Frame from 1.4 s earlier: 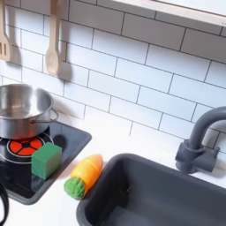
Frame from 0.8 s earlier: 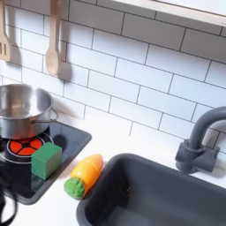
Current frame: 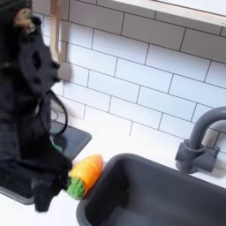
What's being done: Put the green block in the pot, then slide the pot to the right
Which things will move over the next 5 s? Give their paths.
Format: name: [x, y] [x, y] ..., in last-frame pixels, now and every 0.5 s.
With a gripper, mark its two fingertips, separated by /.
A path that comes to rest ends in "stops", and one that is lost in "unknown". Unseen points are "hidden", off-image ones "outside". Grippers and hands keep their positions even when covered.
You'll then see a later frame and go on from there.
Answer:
green block: [47, 161] [47, 161] [47, 161] [47, 161] [47, 161] [47, 161] [47, 161] [47, 161] [47, 161] [46, 161] [46, 165]
black robot gripper: [0, 184]/[42, 211] [9, 164]/[48, 187] [17, 144]/[55, 162] [21, 134]/[55, 150] [27, 139]/[58, 154] [26, 145]/[57, 160] [28, 152]/[59, 167] [29, 159]/[61, 174] [31, 166]/[63, 182] [32, 167]/[61, 182] [35, 171]/[55, 180]

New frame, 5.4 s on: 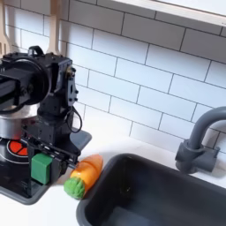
green block: [44, 167] [36, 142] [29, 117] [22, 93] [19, 90] [18, 93] [12, 103] [7, 111] [8, 111] [12, 114] [19, 119]
steel pot: [20, 112] [20, 112] [20, 112] [20, 112] [20, 112] [20, 112] [20, 112] [20, 112] [20, 112] [24, 115] [29, 120]
black robot gripper: [33, 173]/[53, 183] [26, 147]/[47, 156] [19, 121]/[40, 130] [13, 95]/[34, 104] [11, 92]/[31, 101] [10, 94]/[30, 103] [11, 93]/[34, 105] [11, 95]/[37, 108] [10, 104]/[36, 117] [13, 111]/[39, 124] [18, 116]/[45, 130]

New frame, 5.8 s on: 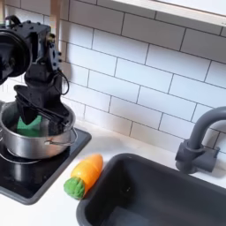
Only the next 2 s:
green block: [29, 127] [33, 131] [35, 133] stops
steel pot: [37, 129] [41, 133] [43, 136] stops
black robot gripper: [27, 125]/[54, 139] [31, 129]/[58, 144] [35, 131]/[62, 146] stops

